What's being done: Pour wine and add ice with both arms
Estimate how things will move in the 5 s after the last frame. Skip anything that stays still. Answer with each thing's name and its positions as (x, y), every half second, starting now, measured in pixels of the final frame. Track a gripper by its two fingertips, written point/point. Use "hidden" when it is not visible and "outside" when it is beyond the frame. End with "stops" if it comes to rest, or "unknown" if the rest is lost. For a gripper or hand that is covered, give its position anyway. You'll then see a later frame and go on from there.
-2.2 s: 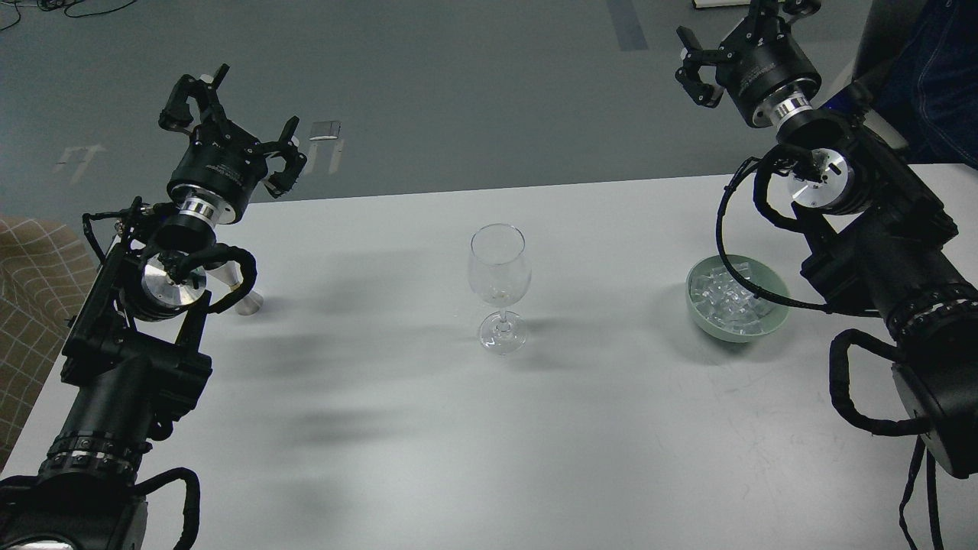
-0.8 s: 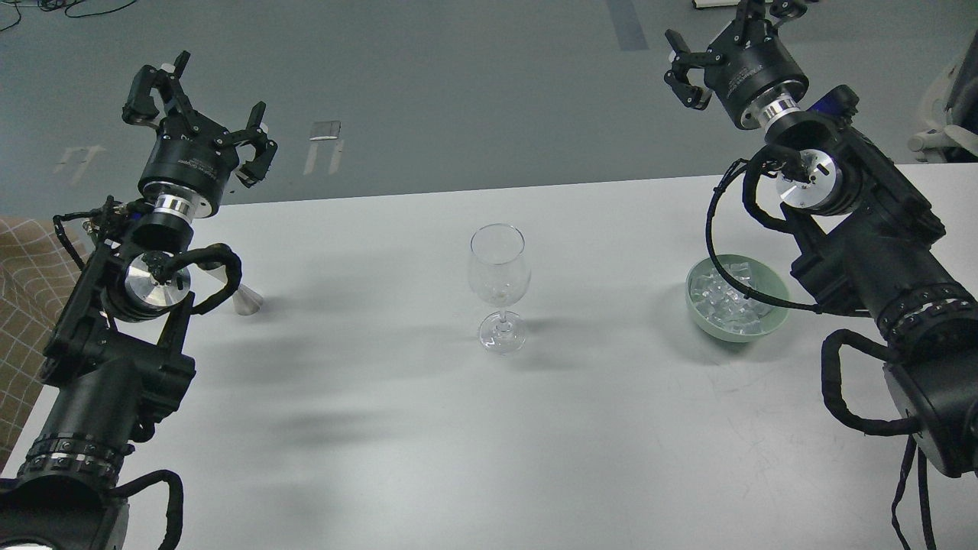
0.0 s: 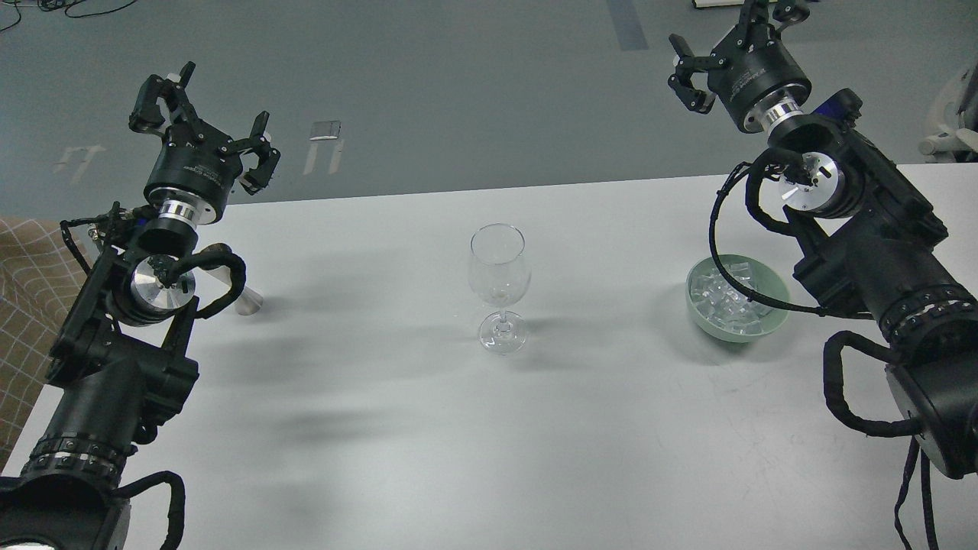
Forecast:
robot's left gripper: (190, 67)/(259, 111) (185, 71)/(259, 110) (108, 94)/(201, 128) (95, 240)/(186, 249) (128, 282)/(206, 281) (145, 301)/(224, 301) (167, 304)/(239, 306) (191, 284)/(256, 287) (201, 287)/(267, 289) (212, 285)/(275, 286) (224, 276)/(276, 277)
robot's right gripper: outside/(676, 38) outside/(675, 59) (752, 27)/(695, 85) (768, 55)/(713, 111) (802, 51)/(746, 108) (813, 58)/(756, 114) (815, 69)/(759, 124) (827, 66)/(770, 122) stops

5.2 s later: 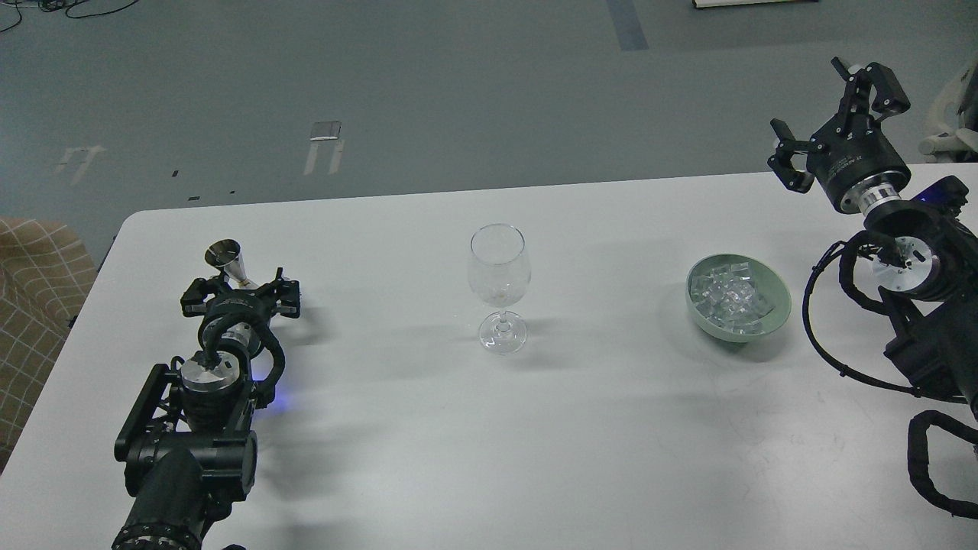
steel jigger: (237, 277) (242, 272) (238, 272) (236, 272) (234, 271) (233, 268) (232, 257) (217, 212) (239, 159) (314, 155) (377, 196)
robot's left gripper: (229, 268)/(275, 269) (233, 269)/(275, 270) (224, 264)/(258, 266) (226, 262)/(256, 263) (229, 263)/(250, 264) (229, 259)/(246, 259) (232, 248)/(239, 249) (215, 210)/(220, 210) (241, 143)/(245, 143) (330, 141)/(332, 141) (397, 188)/(398, 189)
robot's right gripper: (834, 65)/(777, 121) (838, 64)/(781, 120) (837, 64)/(780, 120) (838, 64)/(781, 121) (838, 64)/(781, 121) (837, 65)/(780, 121) (837, 65)/(780, 121) (850, 60)/(793, 118) (852, 63)/(795, 120) (856, 66)/(798, 123) (878, 75)/(820, 132)

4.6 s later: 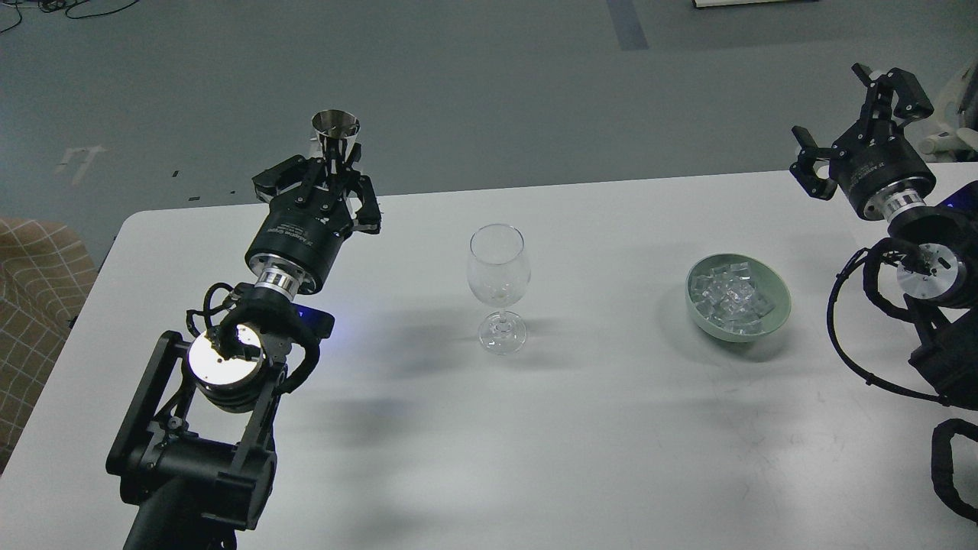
steel jigger: (333, 157) (390, 207) (407, 219) (409, 221) (418, 226) (423, 226) (426, 223) (432, 219) (448, 221) (452, 216) (456, 212)
robot's left gripper: (347, 146)/(349, 146) (406, 195)/(407, 196) (422, 203)/(423, 204) (424, 202)/(425, 203) (430, 208)/(431, 209) (438, 206)/(439, 207) (442, 203)/(443, 204) (443, 197)/(443, 197) (462, 199)/(462, 199) (465, 194)/(465, 194) (470, 192)/(470, 192)
robot's right gripper: (857, 72)/(800, 129) (878, 79)/(821, 136) (881, 80)/(824, 137) (881, 81)/(823, 137) (888, 79)/(830, 137) (896, 77)/(837, 135) stops

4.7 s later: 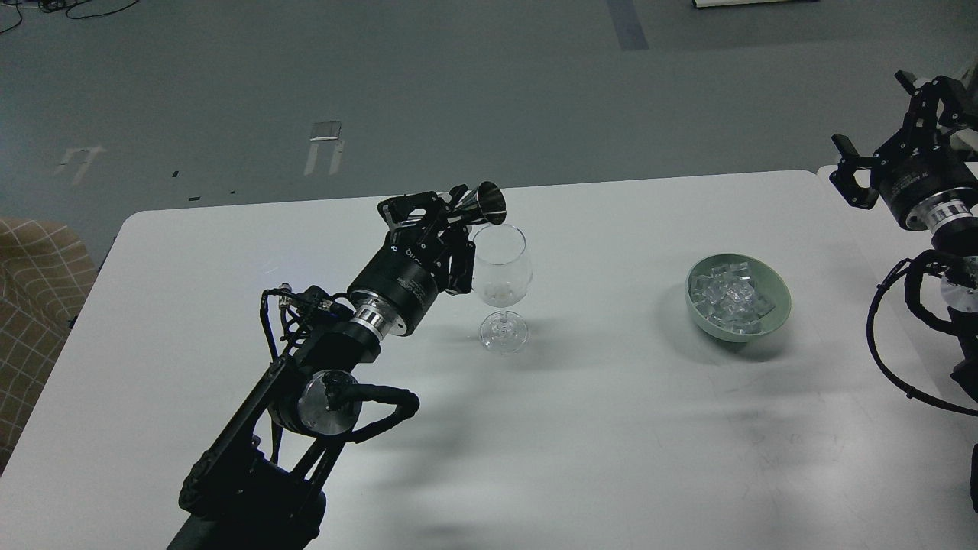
steel jigger: (454, 215) (458, 208) (457, 205) (451, 207) (449, 203) (444, 197) (435, 197) (444, 199) (452, 199) (444, 190) (407, 172)
robot's left gripper: (467, 194)/(467, 194) (470, 190)/(470, 190) (472, 183)/(472, 183) (460, 185)/(460, 185) (461, 186)/(461, 186) (454, 174)/(454, 174) (443, 175)/(443, 175) (447, 166)/(447, 166) (474, 171)/(474, 171) (465, 166)/(465, 166) (441, 151)/(441, 151)
robot's right gripper: (899, 79)/(839, 136) (899, 79)/(839, 136) (900, 79)/(840, 137) (900, 79)/(840, 136) (903, 78)/(843, 136) (910, 76)/(850, 134) (911, 63)/(849, 122) stops

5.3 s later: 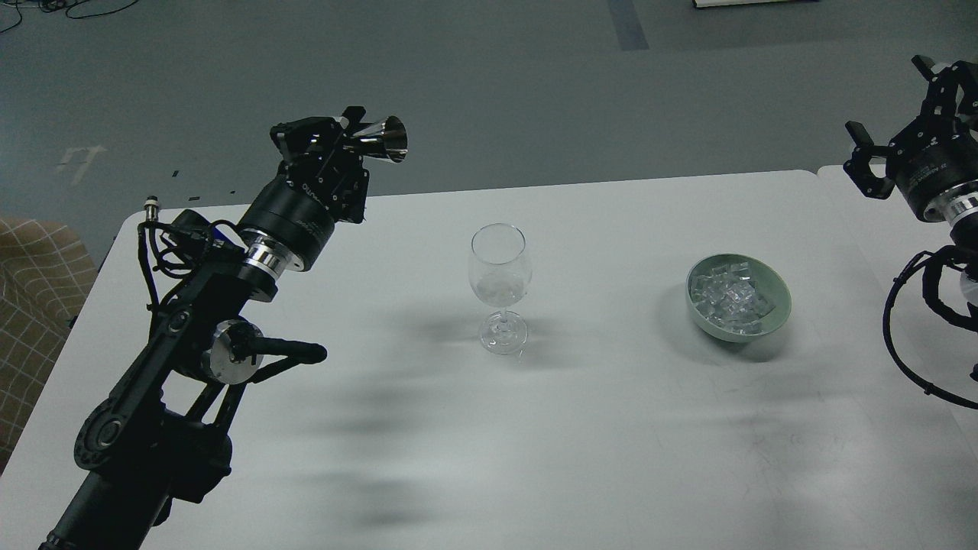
steel jigger: (355, 144) (226, 175) (205, 231) (228, 240) (240, 246) (242, 251) stops
robot's left gripper: (364, 117)/(364, 117) (226, 161)/(226, 161) (206, 222)/(206, 222) (233, 233)/(234, 233) (238, 237)/(246, 238) (234, 239)/(252, 242) (230, 238)/(259, 243) (225, 237)/(261, 243) (213, 216)/(265, 225) (193, 177)/(254, 189) (188, 123)/(265, 144)
robot's right gripper: (915, 64)/(853, 124) (914, 68)/(852, 127) (905, 71)/(845, 131) (903, 77)/(845, 136) (902, 76)/(843, 136) (899, 79)/(841, 138) (899, 79)/(841, 138) (899, 79)/(841, 138) (897, 79)/(840, 138) (899, 78)/(841, 137) (898, 60)/(837, 121)

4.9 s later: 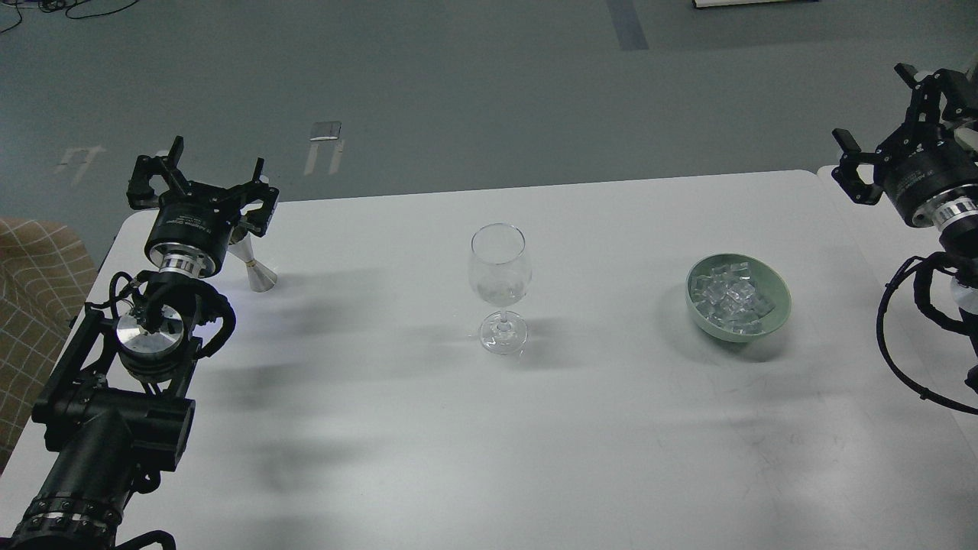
robot's left gripper: (183, 140)/(257, 160) (188, 83)/(267, 118) (160, 67)/(240, 108) (173, 72)/(252, 115) (174, 83)/(252, 125) (180, 105)/(256, 145) (176, 122)/(252, 160) (170, 134)/(246, 171) (161, 137)/(239, 171) (159, 143)/(237, 176) (154, 142)/(232, 176)
robot's right gripper: (899, 68)/(839, 128) (899, 44)/(852, 110) (833, 49)/(850, 96) (719, 109)/(774, 102) (740, 193)/(795, 168) (731, 266)/(782, 248) (737, 285)/(783, 268) (725, 295)/(769, 279) (716, 302)/(755, 288) (719, 303)/(750, 291) (723, 303)/(740, 296)

